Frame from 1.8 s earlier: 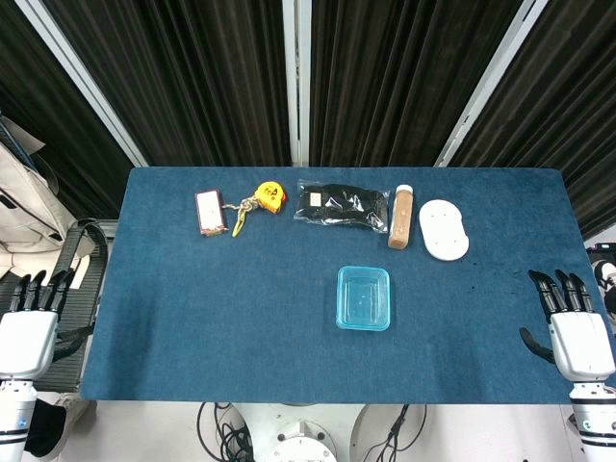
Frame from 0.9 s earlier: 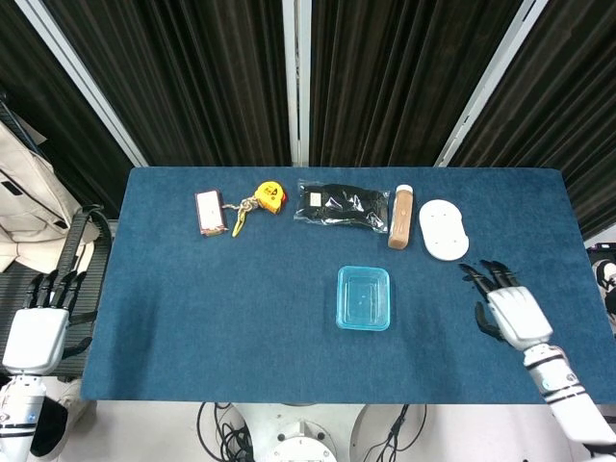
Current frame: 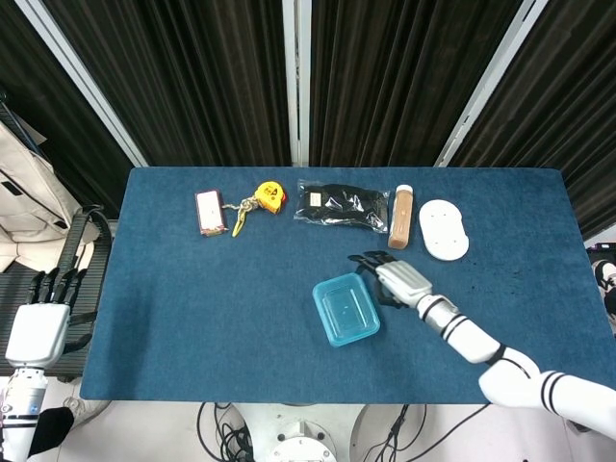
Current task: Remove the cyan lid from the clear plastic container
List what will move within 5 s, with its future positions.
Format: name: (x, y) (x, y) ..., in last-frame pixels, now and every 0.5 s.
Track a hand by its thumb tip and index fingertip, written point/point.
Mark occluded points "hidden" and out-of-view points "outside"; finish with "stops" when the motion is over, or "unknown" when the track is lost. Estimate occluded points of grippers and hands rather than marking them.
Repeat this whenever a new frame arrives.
cyan plastic lid: (346, 309) (326, 321) (326, 321) (326, 321) (326, 321) (326, 321) (327, 321) (327, 317) (323, 301) (319, 293) (319, 293)
clear plastic container: (346, 310) (326, 321) (326, 321) (326, 321) (326, 321) (326, 321) (327, 321) (327, 317) (323, 301) (319, 294) (319, 294)
left robot hand: (91, 334)/(86, 269) (92, 333)/(89, 269) (166, 329)/(189, 268) (244, 353)/(291, 310) (273, 345)/(323, 302) (287, 345)/(335, 299) (298, 345)/(343, 295) (298, 337)/(339, 288) (297, 323)/(326, 270) (294, 319)/(320, 264) (294, 319)/(320, 264)
right robot hand: (377, 287)/(348, 257) (315, 299)/(281, 279) (347, 293)/(325, 244) (432, 291)/(427, 231) (444, 297)/(443, 236) (449, 298)/(449, 237) (452, 299)/(453, 239) (440, 304)/(438, 245) (395, 316)/(381, 263) (353, 325)/(333, 278) (342, 328)/(320, 281)

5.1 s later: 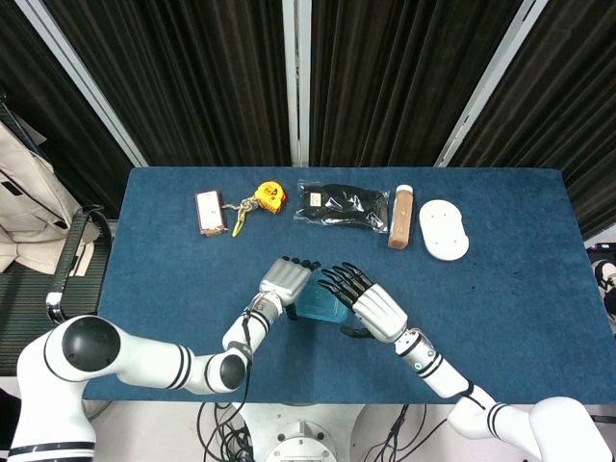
cyan plastic lid: (319, 294) (319, 294) (317, 292) (316, 291) (316, 291) (319, 291) (320, 292) (321, 291) (330, 283) (373, 261) (400, 258)
left robot hand: (294, 319)/(321, 264) (294, 319)/(320, 264) (292, 318)/(318, 264) (291, 318)/(317, 263) (291, 318)/(317, 262) (291, 321)/(319, 265) (289, 321)/(317, 263) (280, 316)/(306, 257) (262, 307)/(281, 246) (232, 291)/(241, 230) (211, 289)/(218, 227)
right robot hand: (341, 328)/(318, 282) (339, 324)/(316, 278) (337, 323)/(315, 275) (336, 321)/(315, 271) (335, 319)/(315, 271) (338, 311)/(324, 286) (340, 307)/(333, 296) (344, 304)/(339, 297) (354, 297)/(349, 288) (399, 277)/(394, 268) (423, 270)/(419, 262)

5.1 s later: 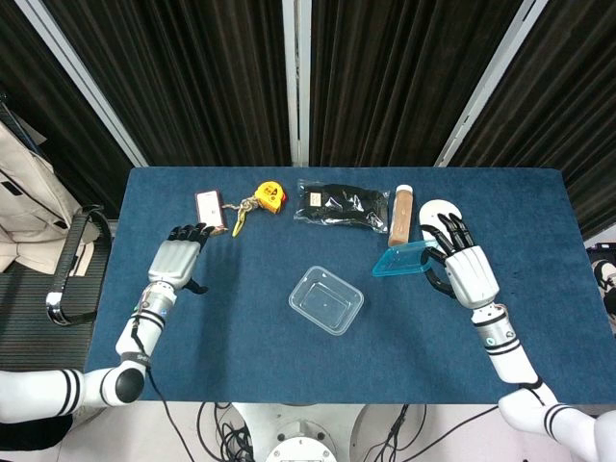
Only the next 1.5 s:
cyan plastic lid: (404, 259) (402, 293) (400, 297) (400, 297)
left robot hand: (207, 289)/(215, 227) (173, 274)/(170, 210) (105, 284)/(93, 221) (79, 335)/(60, 272)
right robot hand: (426, 269)/(423, 262) (427, 313)/(416, 257) (494, 310)/(498, 255) (518, 327)/(529, 270)

